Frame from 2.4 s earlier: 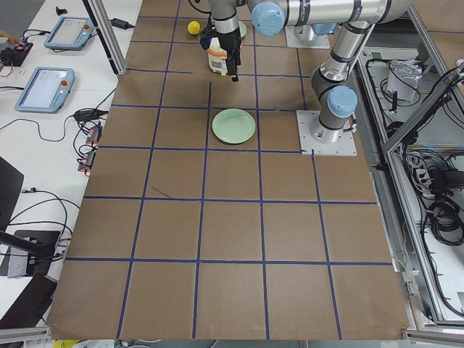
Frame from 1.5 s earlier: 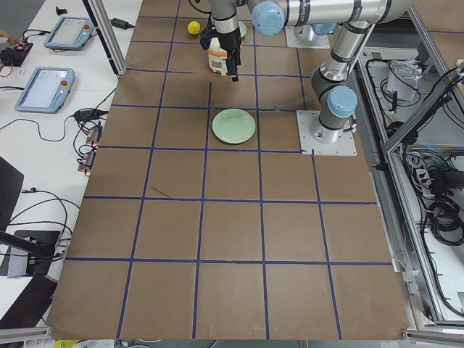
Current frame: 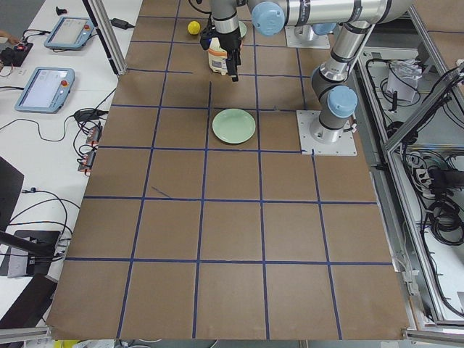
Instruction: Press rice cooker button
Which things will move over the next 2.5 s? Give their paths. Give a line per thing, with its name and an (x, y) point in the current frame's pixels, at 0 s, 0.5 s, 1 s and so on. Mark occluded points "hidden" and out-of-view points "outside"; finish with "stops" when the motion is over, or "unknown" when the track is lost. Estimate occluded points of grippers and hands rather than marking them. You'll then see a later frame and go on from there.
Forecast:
white rice cooker lid: (223, 43) (224, 29) (224, 23) stops

